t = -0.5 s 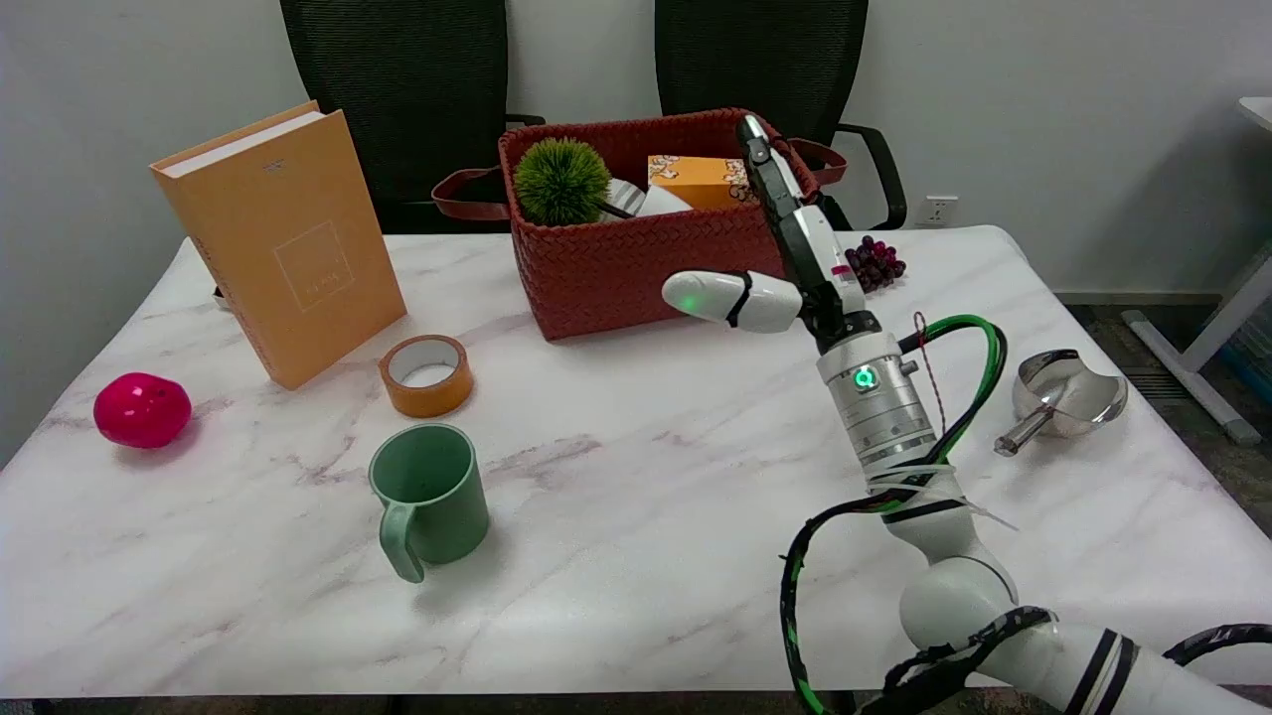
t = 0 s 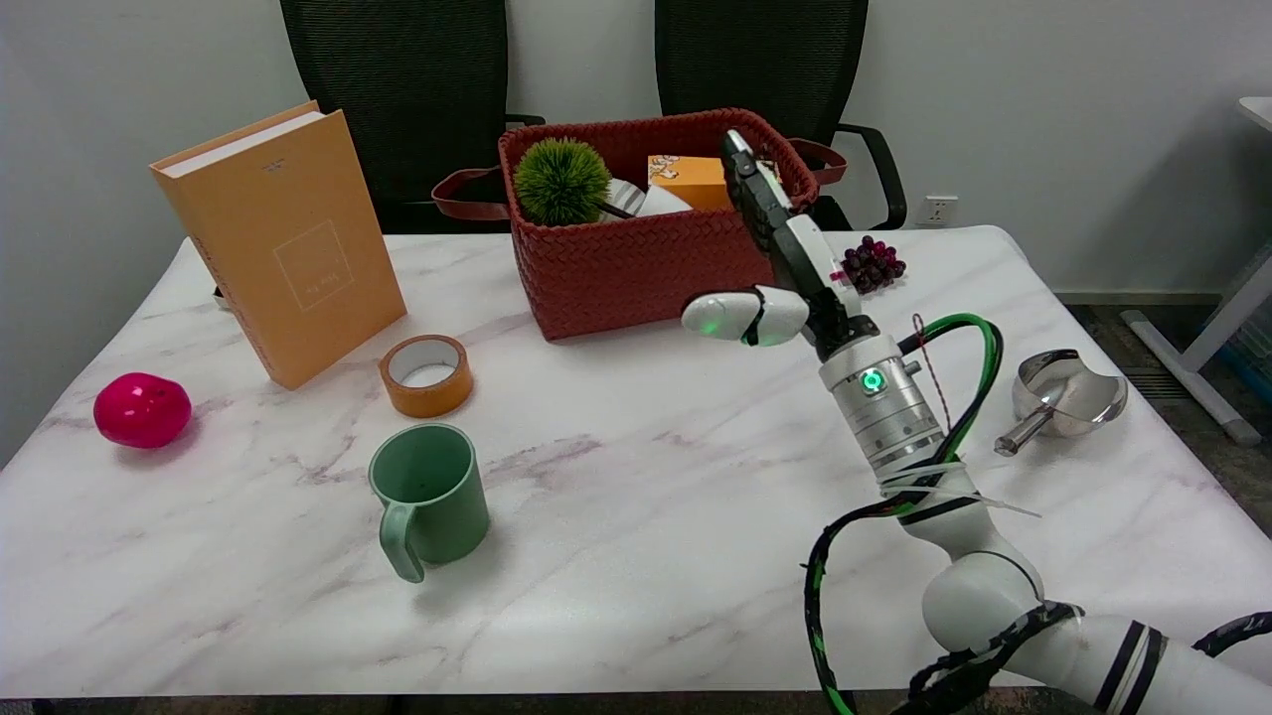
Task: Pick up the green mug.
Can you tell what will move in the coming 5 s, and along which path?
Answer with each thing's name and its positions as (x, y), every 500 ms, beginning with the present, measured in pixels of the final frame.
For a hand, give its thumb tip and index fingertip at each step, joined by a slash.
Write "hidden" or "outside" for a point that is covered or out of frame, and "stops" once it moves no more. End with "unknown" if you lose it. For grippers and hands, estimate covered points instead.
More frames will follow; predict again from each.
five-fingered robot hand: (686, 316)/(729, 135) (639, 339)/(661, 167) (592, 362)/(593, 199) (554, 386)/(541, 232) (527, 414)/(511, 266) (504, 435)/(489, 293) (487, 460)/(477, 310) (469, 489)/(467, 323) (429, 510)/(459, 338) (411, 534)/(453, 353) (394, 562)/(439, 373)

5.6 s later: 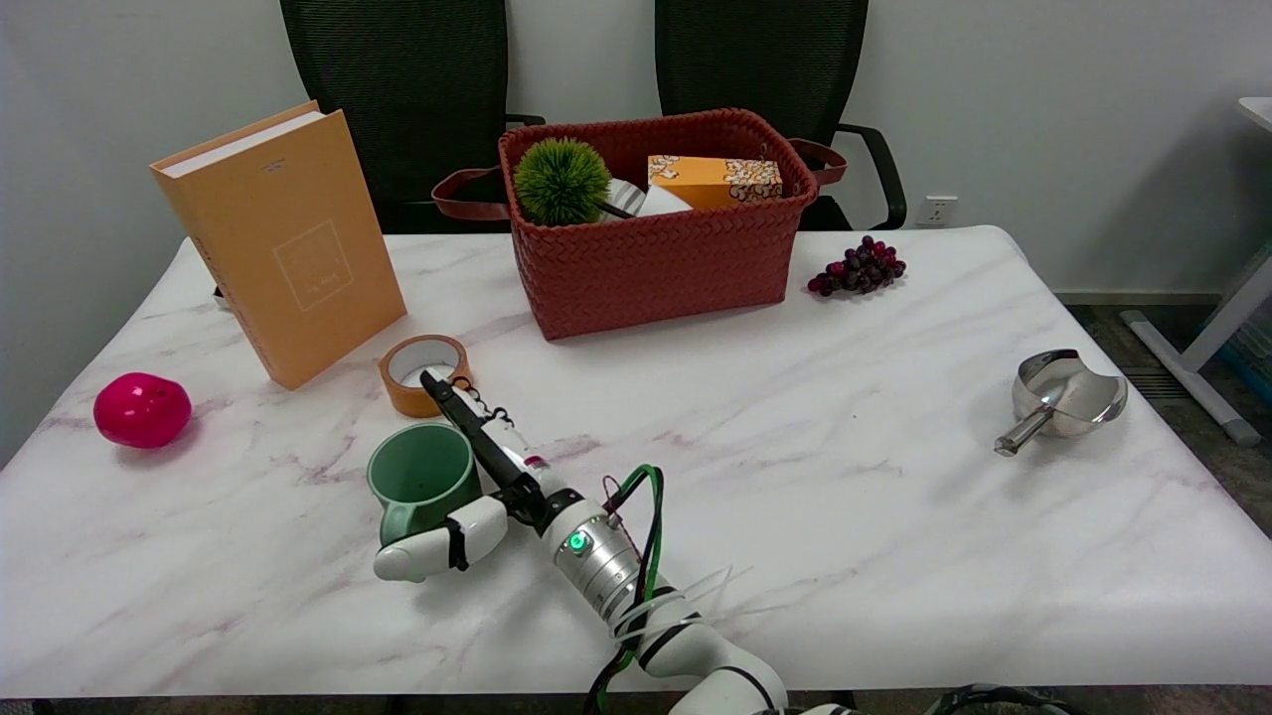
green mug: (427, 498) (423, 498) (423, 498) (421, 498) (421, 498) (426, 500) (437, 500) (448, 498) (460, 485) (478, 436) (497, 357)
five-fingered robot hand: (378, 566)/(425, 375) (382, 580)/(423, 375) (382, 586)/(423, 381) (382, 594)/(423, 387) (380, 590)/(421, 389) (384, 584)/(410, 403) (391, 575)/(411, 420) (399, 560)/(427, 431) (411, 541)/(438, 420) (426, 494)/(458, 370) (443, 429)/(479, 286)

